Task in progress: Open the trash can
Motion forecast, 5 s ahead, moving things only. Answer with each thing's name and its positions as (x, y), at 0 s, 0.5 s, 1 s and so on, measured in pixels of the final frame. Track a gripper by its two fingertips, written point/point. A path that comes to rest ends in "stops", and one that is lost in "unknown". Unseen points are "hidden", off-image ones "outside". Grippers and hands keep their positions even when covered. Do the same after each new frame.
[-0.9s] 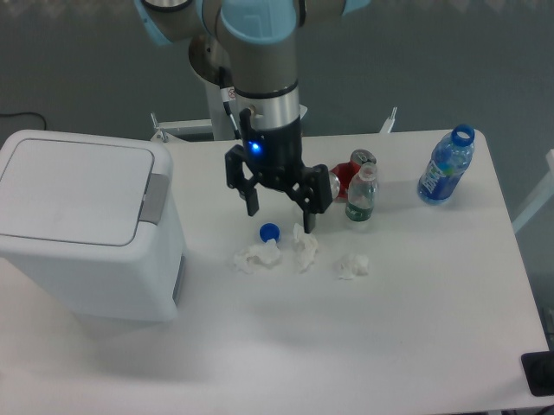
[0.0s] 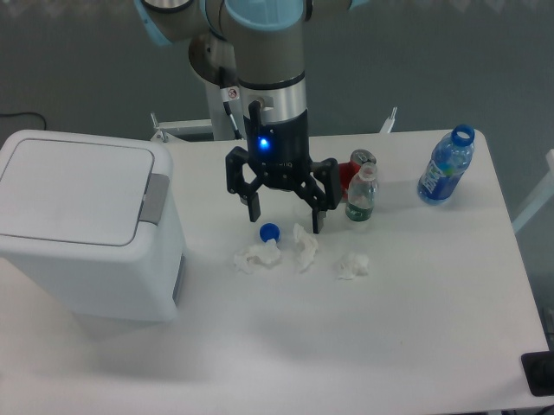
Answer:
gripper: (315, 232)/(258, 219) (307, 222)/(245, 215) (259, 216)/(196, 212) (227, 222)/(163, 212) (229, 216)/(166, 206) (234, 207)/(171, 196) (231, 209)/(168, 198) (229, 211)/(167, 200) (229, 215)/(167, 203) stops

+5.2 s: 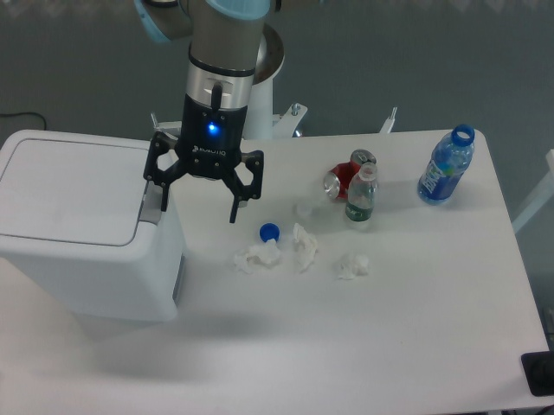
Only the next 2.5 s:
white trash can lid: (73, 190) (73, 190) (73, 190) (39, 164) (10, 151) (9, 159)
gripper: (230, 219)/(168, 207) (230, 219)/(168, 207) (227, 217)/(165, 205) (227, 218)/(165, 206) (226, 219)/(165, 207) (245, 217)/(181, 204)

